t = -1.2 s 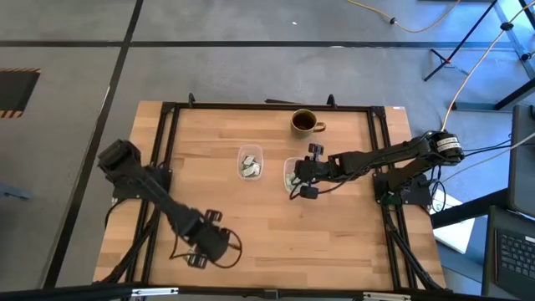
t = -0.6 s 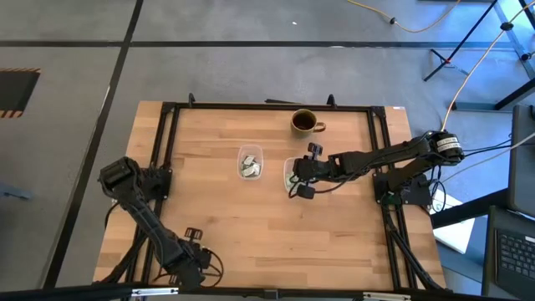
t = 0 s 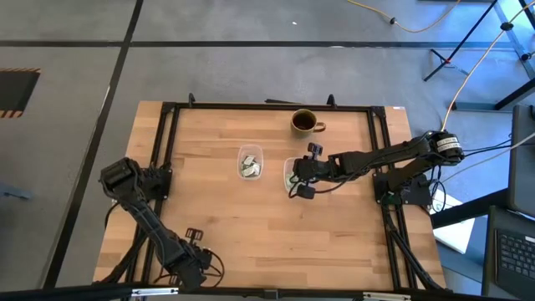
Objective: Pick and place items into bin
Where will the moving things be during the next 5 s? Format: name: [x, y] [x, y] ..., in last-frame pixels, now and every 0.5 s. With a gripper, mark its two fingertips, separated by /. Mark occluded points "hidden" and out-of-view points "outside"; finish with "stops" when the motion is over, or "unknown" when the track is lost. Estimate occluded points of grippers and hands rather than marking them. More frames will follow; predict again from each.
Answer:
robot's left gripper: [192, 257]/[191, 259] [208, 245]/[207, 247] [243, 180]/[244, 182] [249, 163]/[251, 166] [245, 154]/[246, 159] [241, 154]/[242, 160] [224, 156]/[224, 161] [214, 154]/[214, 159] stops
robot's right gripper: [294, 172]/[296, 166] [295, 172]/[296, 166] [301, 173]/[302, 167] [304, 173]/[305, 167] [307, 173]/[308, 167] [318, 172]/[319, 166] [328, 170]/[329, 164] [333, 169]/[334, 163] stops

